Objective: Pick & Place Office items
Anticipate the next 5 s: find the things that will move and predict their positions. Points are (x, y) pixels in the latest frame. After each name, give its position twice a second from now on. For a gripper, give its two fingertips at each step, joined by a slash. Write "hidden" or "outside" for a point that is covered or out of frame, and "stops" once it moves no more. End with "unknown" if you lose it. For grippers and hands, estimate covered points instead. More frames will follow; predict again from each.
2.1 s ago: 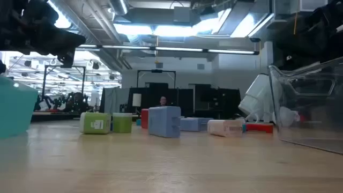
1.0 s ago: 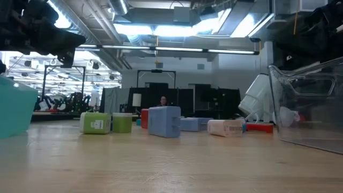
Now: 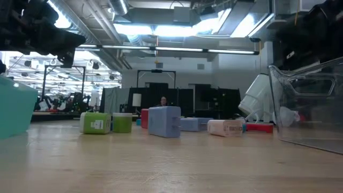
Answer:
robot's left gripper: (85, 41)/(85, 41) (85, 41)/(85, 41) (86, 28)/(86, 27) outside outside outside (125, 52)/(120, 47) (122, 73)/(120, 62) (105, 98)/(97, 97) (105, 118)/(99, 122) (98, 133)/(94, 136)
robot's right gripper: (280, 26)/(276, 30) (271, 24)/(270, 28) (271, 29)/(271, 33) (271, 28)/(270, 32) (272, 27)/(271, 31) outside outside outside outside outside outside

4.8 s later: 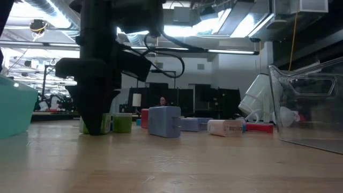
green and white charger with label: (95, 123) hidden hidden (55, 1) hidden hidden hidden hidden hidden hidden hidden
robot's left gripper: (101, 131)/(94, 136) (93, 117)/(91, 116) (126, 8)/outside (23, 2)/outside outside outside (52, 55)/(68, 30) (118, 77)/(134, 66) (111, 108)/(129, 102) (113, 117)/(130, 115) (116, 121)/(130, 121)

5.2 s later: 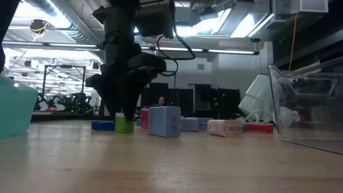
green and white charger: (124, 123) (144, 88) hidden hidden hidden hidden hidden hidden hidden hidden hidden
lavender wall charger: (165, 122) (169, 122) (173, 122) (173, 122) (173, 122) (173, 122) (173, 122) (173, 122) (173, 122) (173, 122) (171, 120)
robot's left gripper: (118, 121)/(128, 121) (142, 99)/(150, 94) outside outside outside outside (154, 12)/outside (165, 47)/(152, 41) (178, 96)/(155, 95) (173, 122)/(152, 122) (166, 122)/(159, 121)

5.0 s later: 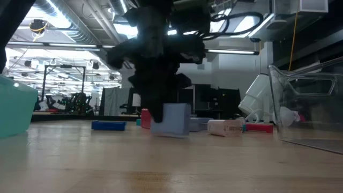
lavender wall charger: (171, 120) (206, 55) (140, 19) (83, 24) hidden hidden hidden hidden hidden hidden hidden
robot's left gripper: (167, 121)/(161, 120) (200, 57)/(205, 54) (134, 23)/(141, 21) (67, 33)/(75, 31) outside outside outside (68, 19)/outside (144, 42)/(154, 30) (162, 71)/(160, 69) (160, 92)/(148, 91)

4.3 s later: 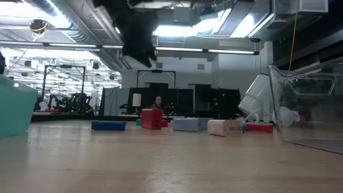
red wall charger: (152, 119) (152, 119) (152, 119) (150, 119) (149, 108) (168, 38) (133, 0) (105, 1) hidden hidden hidden
robot's left gripper: (150, 69)/(154, 64) (163, 79)/(153, 78) (158, 106)/(145, 105) (157, 119)/(146, 118) (154, 115)/(150, 114) (180, 39)/(183, 36) outside outside outside outside outside

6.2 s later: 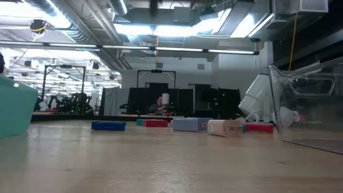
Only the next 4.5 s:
lavender wall charger: (186, 124) (186, 124) (186, 124) (186, 124) (186, 124) (187, 117) (194, 82) hidden hidden hidden
robot's left gripper: outside (194, 57)/(194, 49) (185, 101)/(180, 98) (184, 105)/(179, 105) (182, 123)/(178, 123) (182, 135)/(179, 134) (190, 97)/(193, 91) outside outside outside

